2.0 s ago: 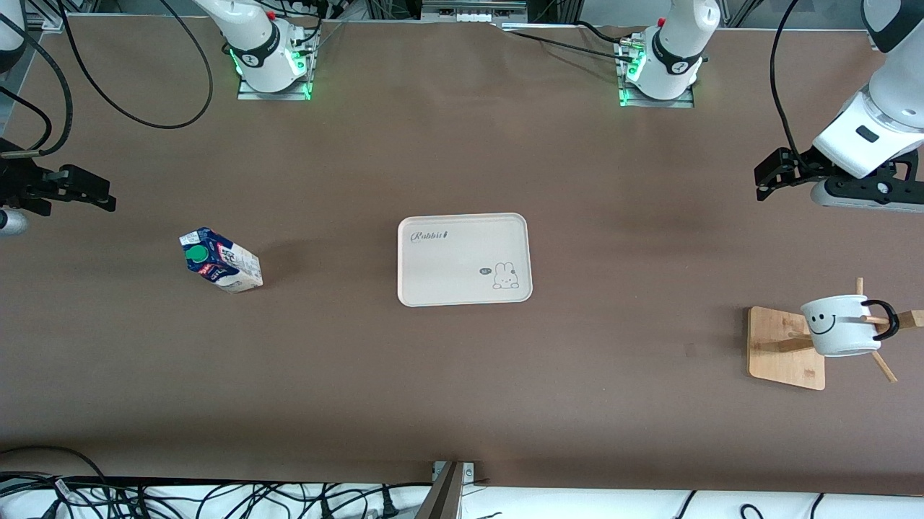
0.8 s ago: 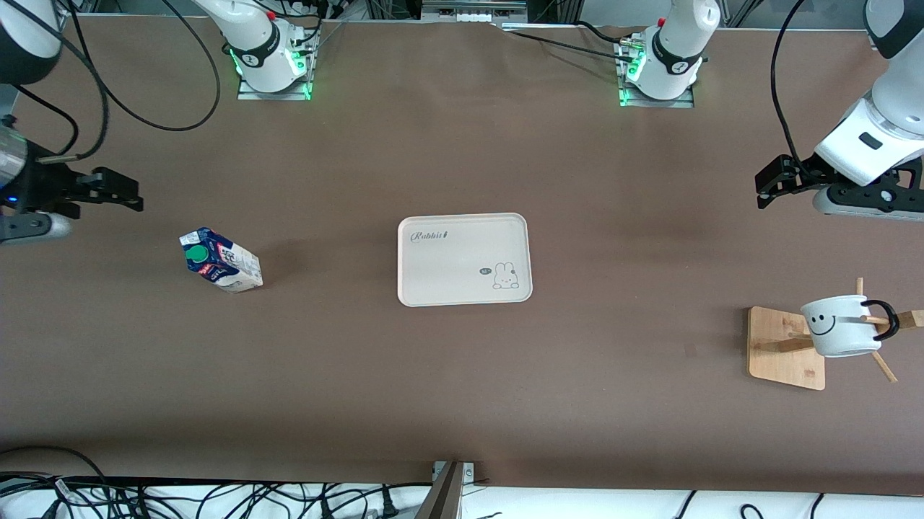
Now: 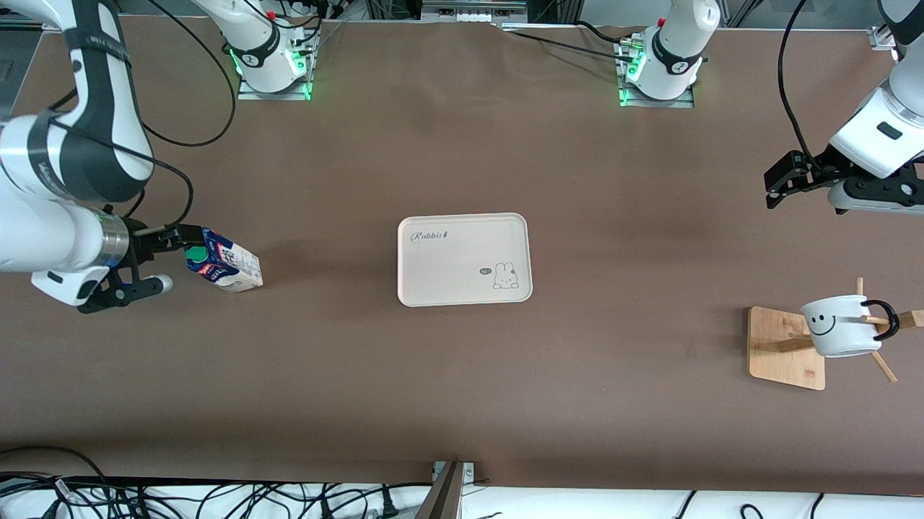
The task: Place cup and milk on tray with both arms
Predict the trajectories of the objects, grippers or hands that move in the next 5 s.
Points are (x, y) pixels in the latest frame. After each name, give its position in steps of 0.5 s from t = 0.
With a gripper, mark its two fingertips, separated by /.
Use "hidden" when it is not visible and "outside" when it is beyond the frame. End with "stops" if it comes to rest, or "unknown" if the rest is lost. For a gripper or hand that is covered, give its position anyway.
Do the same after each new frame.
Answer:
robot's left gripper: (771, 204)/(833, 210) (778, 188)/(840, 194) (781, 188)/(843, 192) (779, 188)/(841, 192) (779, 188)/(841, 192) (778, 188)/(840, 192) (778, 188)/(840, 192) (778, 188)/(840, 192) (778, 188)/(840, 192) (775, 191)/(836, 196) (769, 220)/(827, 223)
robot's right gripper: (152, 254)/(199, 241) (146, 268)/(191, 253) (157, 270)/(200, 254) (161, 269)/(203, 253) (172, 269)/(212, 253) (178, 267)/(217, 251) (186, 257)/(224, 242) (186, 253)/(223, 238) (196, 249)/(218, 240) (196, 244)/(216, 236) (193, 230)/(211, 222)

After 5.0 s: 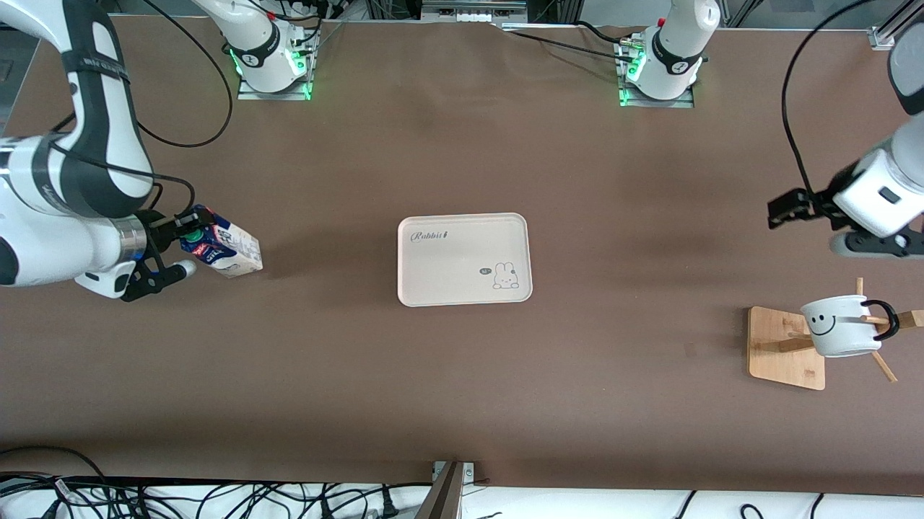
blue and white milk carton: (222, 242) (253, 234) (329, 237) (381, 247) (411, 244) (416, 245) (417, 246) stops
white smiley cup: (845, 326) (845, 326) (845, 326) (845, 326) (846, 327) (847, 329) (849, 331) (851, 332) (841, 323) (830, 305) (792, 267)
robot's left gripper: (771, 222)/(828, 224) (806, 268)/(855, 263) (804, 299)/(844, 290) (799, 306)/(831, 294) (799, 321)/(828, 308) (809, 322)/(833, 310) (814, 323)/(823, 319) (819, 319)/(823, 318) (810, 309)/(813, 309) (800, 292)/(804, 291) (770, 245)/(774, 246)
robot's right gripper: (193, 229)/(212, 221) (229, 217)/(247, 211) (311, 215)/(330, 212) (367, 222)/(387, 221) (403, 215)/(422, 212) (401, 220)/(419, 214) (403, 223)/(421, 217) (405, 225)/(423, 221) (405, 228)/(426, 223) (395, 232)/(435, 224) (387, 218)/(429, 208)

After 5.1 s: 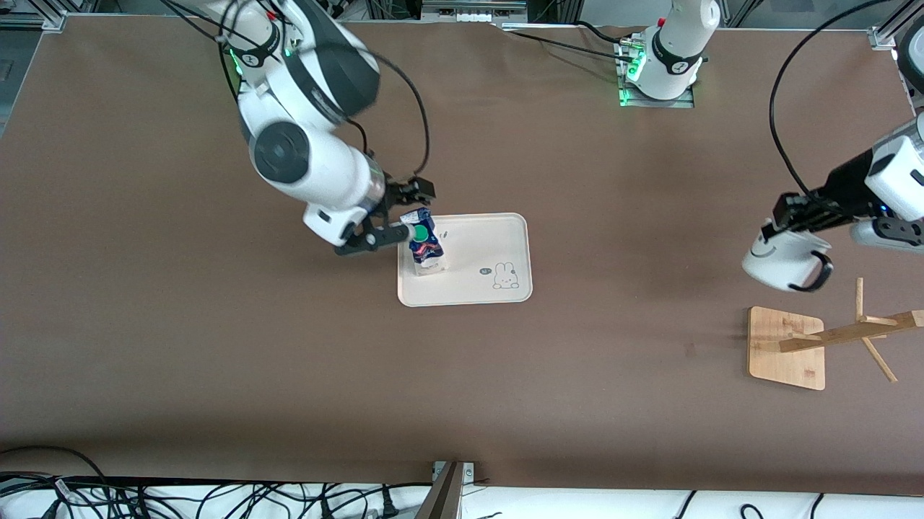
white smiley cup: (785, 259) (721, 243) (626, 247) (559, 251) (541, 248) (522, 245) (510, 242) stops
robot's left gripper: (763, 233)/(767, 233) (712, 212)/(716, 213) (613, 224)/(617, 225) (524, 241)/(528, 240) (483, 249)/(487, 248) (484, 243)/(489, 240) (481, 248)/(510, 237) (510, 252)/(552, 243) (631, 234)/(683, 237) (740, 218)/(800, 230) (770, 196)/(830, 205)
robot's right gripper: (379, 211)/(423, 200) (272, 202)/(325, 196) (164, 216)/(223, 215) (77, 229)/(138, 236) (56, 221)/(120, 226) (73, 218)/(132, 224) (61, 214)/(121, 221) (32, 209)/(91, 220) (41, 213)/(101, 221) (61, 216)/(117, 223) (63, 218)/(120, 222)

